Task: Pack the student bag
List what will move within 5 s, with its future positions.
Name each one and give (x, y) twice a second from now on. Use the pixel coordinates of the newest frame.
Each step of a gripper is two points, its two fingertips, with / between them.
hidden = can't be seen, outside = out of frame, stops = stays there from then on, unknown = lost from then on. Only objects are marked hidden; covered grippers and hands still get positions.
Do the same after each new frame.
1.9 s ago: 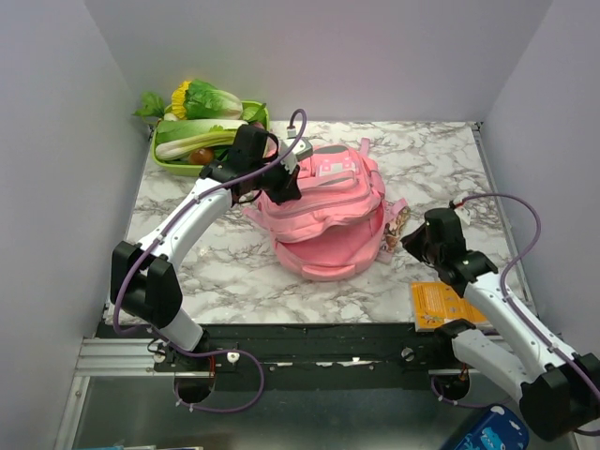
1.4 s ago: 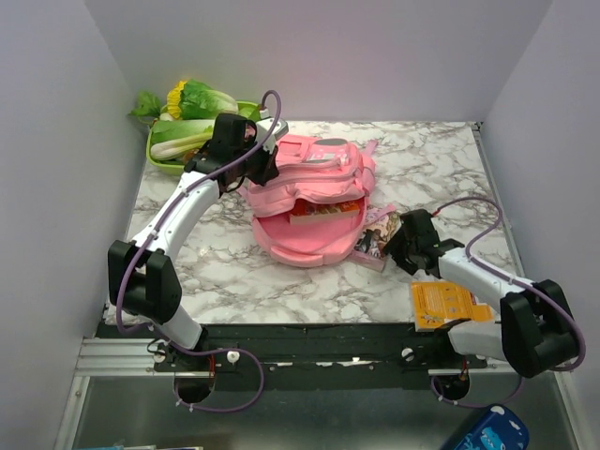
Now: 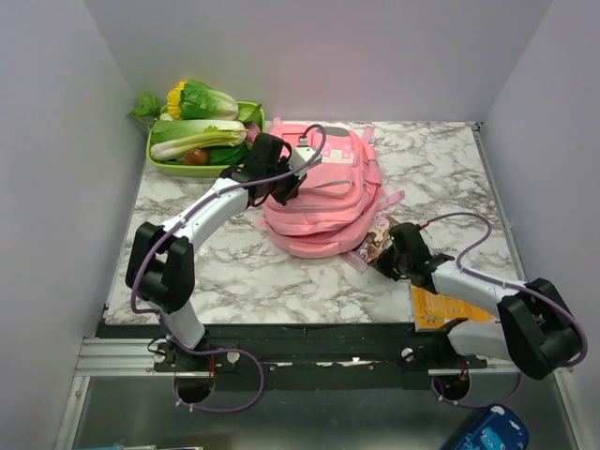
pink illustrated book: (371, 241) (377, 255) (377, 255) (376, 255) (376, 257) (378, 261) (377, 262) (376, 261) (374, 259) stops
robot's left gripper: (295, 193)/(295, 193) (298, 186)/(300, 188) (336, 215)/(341, 227) (356, 247)/(360, 254) (374, 240)/(378, 247) (383, 236)/(387, 244) (379, 237)/(385, 247) (374, 235)/(381, 246) (372, 234)/(379, 245) (369, 233)/(378, 244) (371, 239)/(378, 249)
robot's right gripper: (372, 263)/(372, 263) (390, 281)/(390, 281) (396, 261)/(414, 278) (395, 251)/(409, 268) (396, 258)/(399, 261) (403, 270)/(410, 277) (396, 265)/(408, 279) (390, 262)/(401, 275) (385, 259)/(397, 272) (385, 260)/(396, 273) (378, 256)/(388, 269)

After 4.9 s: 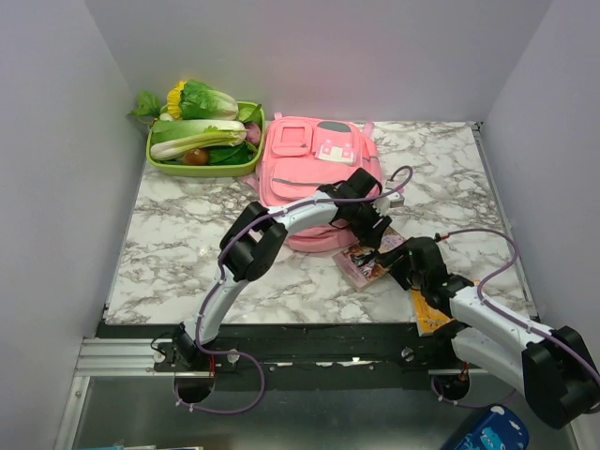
robot's left gripper: (371, 238)/(379, 249) (371, 240)/(378, 251) (371, 241)/(378, 250) (372, 243)/(379, 252) (372, 244)/(379, 253) (368, 246)/(375, 255) (330, 201)/(336, 220) (305, 190)/(313, 218) (301, 164)/(311, 194) (292, 166)/(298, 194) (301, 178)/(301, 178)
robot's right gripper: (379, 257)/(389, 270) (379, 260)/(387, 270) (371, 252)/(381, 262) (375, 257)/(382, 264) (377, 257)/(383, 262) (380, 258)/(384, 261) (384, 251)/(387, 254) (385, 253)/(387, 256) stops

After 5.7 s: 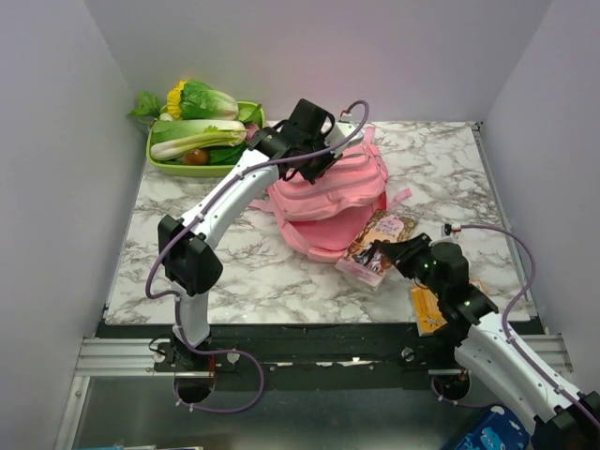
pink illustrated book: (377, 247) (368, 237) (359, 227) (348, 211) hidden hidden hidden hidden hidden hidden hidden
robot's left gripper: (323, 173)/(323, 173) (328, 192)/(328, 192) (328, 193)/(328, 193) (328, 189)/(328, 189) (328, 197)/(328, 197) (330, 202)/(330, 202) (329, 190)/(333, 195) (326, 182)/(334, 192) (321, 175)/(330, 186) (354, 201)/(361, 214) (406, 258)/(411, 272)
robot's right gripper: (381, 245)/(383, 248) (371, 237)/(373, 241) (359, 220)/(360, 223) (349, 188)/(360, 209) (363, 214)/(377, 233) (403, 253)/(418, 279) (412, 274)/(434, 293) (402, 301)/(424, 310) (401, 307)/(423, 319) (434, 260)/(445, 290) (464, 194)/(476, 227)

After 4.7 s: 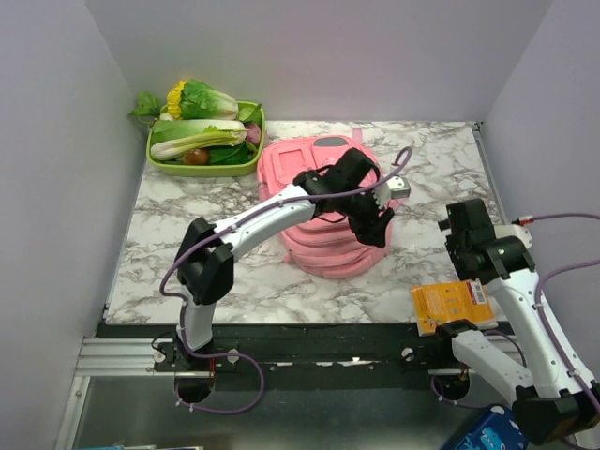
pink backpack: (326, 204) (326, 204) (326, 204) (326, 204) (326, 204) (317, 190) (312, 183) (314, 186) stops
orange paperback book: (452, 306) (452, 306) (452, 306) (453, 306) (436, 289) (403, 262) (390, 254) (384, 257) (379, 257) stops
robot's left gripper: (379, 231)/(384, 244) (413, 272)/(418, 290) (417, 273)/(426, 297) (423, 278)/(430, 300) (413, 255)/(419, 274) (359, 220)/(368, 236) (349, 223)/(358, 238) (343, 244)/(352, 258) (349, 250)/(359, 265) (353, 248)/(363, 262) (356, 247)/(367, 262)
robot's right gripper: (449, 230)/(461, 261) (476, 200)/(490, 231) (470, 211)/(487, 239) (481, 209)/(498, 236) (486, 211)/(502, 238) (449, 223)/(468, 250) (404, 272)/(419, 299) (394, 264)/(407, 291) (386, 250)/(398, 275) (386, 253)/(398, 275) (383, 252)/(394, 272)

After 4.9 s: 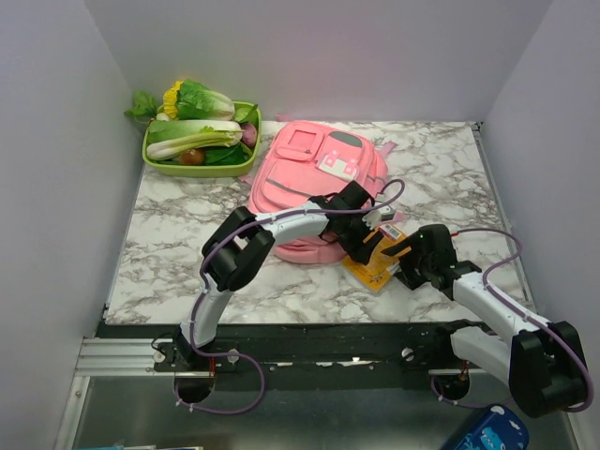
pink backpack: (317, 191) (314, 188) (314, 188) (314, 188) (315, 188) (316, 187) (317, 185) (318, 183) (320, 179) (327, 184) (329, 194)
orange paperback book: (379, 256) (375, 251) (376, 254) (376, 254) (378, 252) (380, 251) (381, 251) (382, 250) (382, 248) (377, 242) (362, 232)
robot's left gripper: (356, 248)/(367, 263) (355, 246)/(366, 260) (356, 246)/(366, 260) (355, 246)/(366, 261) (340, 202)/(352, 225) (281, 197)/(288, 225) (287, 180)/(291, 210) (288, 180)/(292, 210) (294, 192)/(295, 197) (321, 160)/(321, 160) (334, 190)/(334, 190)
robot's right gripper: (384, 252)/(396, 273) (378, 240)/(388, 255) (379, 261)/(388, 272) (386, 265)/(388, 267) (390, 260)/(391, 261) (393, 259)/(394, 260) (393, 257)/(394, 258) (393, 257)/(394, 258) (392, 255)/(393, 256) (390, 252)/(390, 253) (372, 244)/(373, 245)

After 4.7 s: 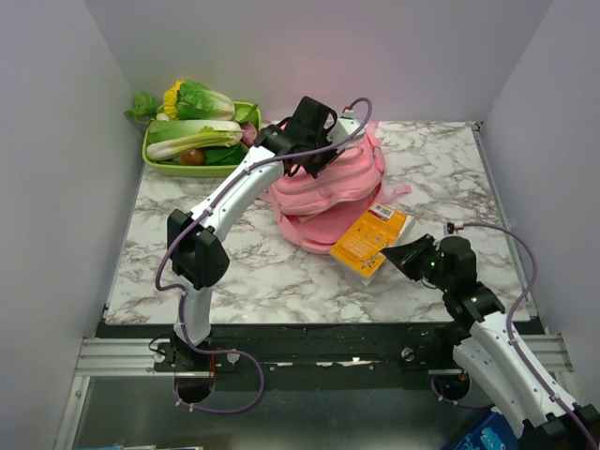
pink backpack: (328, 188) (330, 198) (330, 198) (332, 206) (336, 212) (346, 211) (349, 204) (353, 198) (353, 192) (356, 190) (358, 190)
orange paperback book: (371, 241) (355, 226) (355, 227) (346, 218) (339, 212) hidden hidden hidden hidden hidden hidden
robot's left gripper: (324, 167)/(324, 167) (335, 192)/(335, 192) (334, 191)/(334, 191) (339, 188)/(339, 188) (347, 197)/(347, 197) (373, 201)/(373, 201) (382, 188)/(383, 188) (363, 186)/(382, 197) (323, 186)/(343, 196) (321, 202)/(339, 213) (325, 205)/(342, 217)
robot's right gripper: (384, 251)/(385, 252) (368, 232)/(369, 233) (372, 230)/(372, 231) (363, 219)/(364, 220) (358, 223)/(372, 236) (363, 255)/(378, 262) (341, 262)/(355, 264) (346, 254)/(356, 255) (342, 255)/(351, 257) (337, 256)/(348, 258) (342, 260)/(348, 262)

